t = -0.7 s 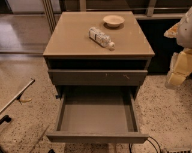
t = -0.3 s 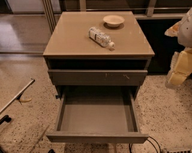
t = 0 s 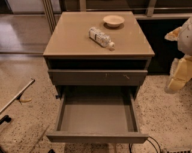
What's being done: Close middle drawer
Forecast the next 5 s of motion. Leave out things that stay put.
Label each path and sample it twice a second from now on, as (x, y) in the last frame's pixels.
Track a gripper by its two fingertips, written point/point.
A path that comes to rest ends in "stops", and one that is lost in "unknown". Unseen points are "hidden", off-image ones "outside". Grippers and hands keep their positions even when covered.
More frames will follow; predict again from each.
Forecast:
grey middle drawer: (97, 115) (97, 115) (97, 115) (97, 115) (97, 115) (97, 115) (97, 115) (97, 114) (97, 112) (98, 106) (98, 101)
robot gripper: (165, 38)/(168, 91) (157, 56)/(160, 107) (149, 80)/(153, 119) (142, 108)/(145, 129) (135, 135)/(137, 138) (131, 139)/(132, 142) (126, 143)/(127, 146) (123, 140)/(125, 145) (122, 136)/(124, 146) (123, 125)/(126, 151) (120, 117)/(122, 143)

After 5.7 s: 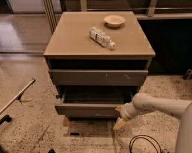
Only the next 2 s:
grey middle drawer: (98, 97) (98, 95) (98, 94) (98, 92) (98, 89)
robot gripper: (116, 109)/(115, 129) (112, 109)/(113, 119) (109, 108)/(111, 110) (111, 103)/(110, 113) (113, 97)/(109, 117)

